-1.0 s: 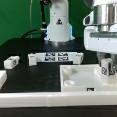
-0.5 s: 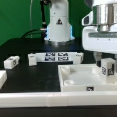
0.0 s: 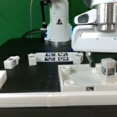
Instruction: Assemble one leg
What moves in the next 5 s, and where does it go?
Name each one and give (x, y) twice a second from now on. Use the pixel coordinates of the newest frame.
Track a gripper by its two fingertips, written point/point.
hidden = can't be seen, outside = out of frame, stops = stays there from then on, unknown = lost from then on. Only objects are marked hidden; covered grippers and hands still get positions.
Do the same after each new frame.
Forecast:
gripper: (95, 67)/outside (95, 68)/outside (101, 68)/(111, 68) (101, 68)/(111, 69) (102, 67)/(107, 70) (102, 67)/(106, 70) (93, 65)/(112, 69) (94, 66)/outside (97, 66)/(116, 68) (101, 67)/(111, 68) (101, 68)/(110, 70)

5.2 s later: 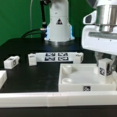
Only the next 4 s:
white table leg: (105, 71) (106, 71) (107, 71) (107, 71) (106, 71) (102, 70) (99, 70) (94, 70) (90, 70)
white square tabletop: (88, 78) (88, 77) (88, 77) (88, 77) (87, 77) (84, 76) (82, 76) (79, 75) (78, 75)
gripper: (102, 68)/(109, 70) (105, 67)/(109, 70) (102, 66)/(112, 71) (99, 66)/outside (97, 67)/outside (103, 68)/(114, 69) (96, 67)/(105, 70) (86, 67)/(93, 70) (83, 65)/(98, 72)

